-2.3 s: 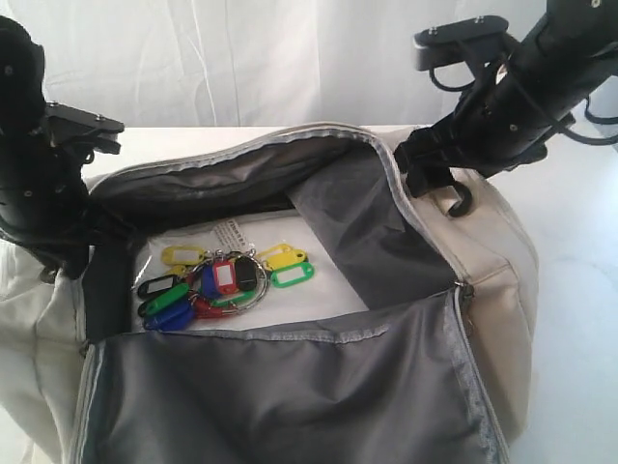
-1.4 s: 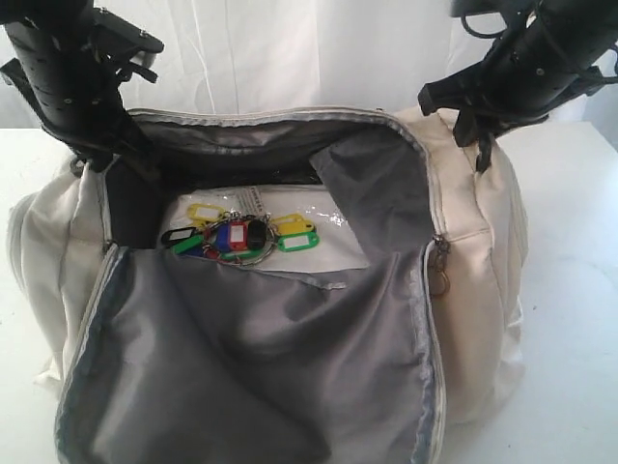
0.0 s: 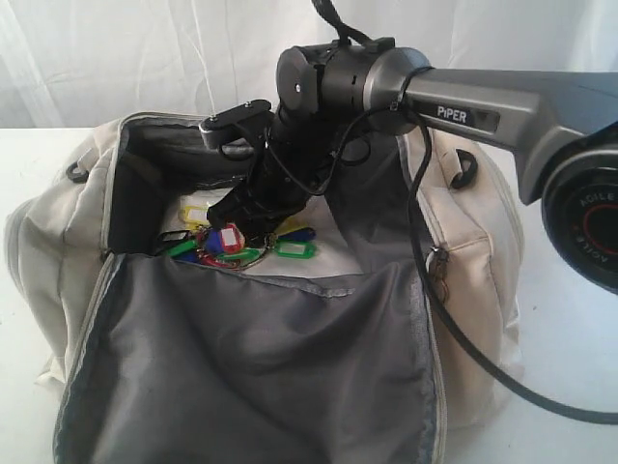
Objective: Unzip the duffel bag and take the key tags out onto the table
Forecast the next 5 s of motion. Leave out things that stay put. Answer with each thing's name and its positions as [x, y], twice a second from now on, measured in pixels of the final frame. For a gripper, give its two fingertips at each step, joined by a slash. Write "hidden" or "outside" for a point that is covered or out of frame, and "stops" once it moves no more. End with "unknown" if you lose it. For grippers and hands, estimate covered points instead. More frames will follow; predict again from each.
ring of coloured key tags: [235, 239] [286, 166] [337, 93] [583, 87] [579, 250] [568, 299] [555, 300] stops
robot's right gripper: [255, 237]/[260, 235] [258, 154]/[259, 153] outside outside outside [572, 245]/[573, 245] [513, 235]/[579, 219] outside outside outside outside

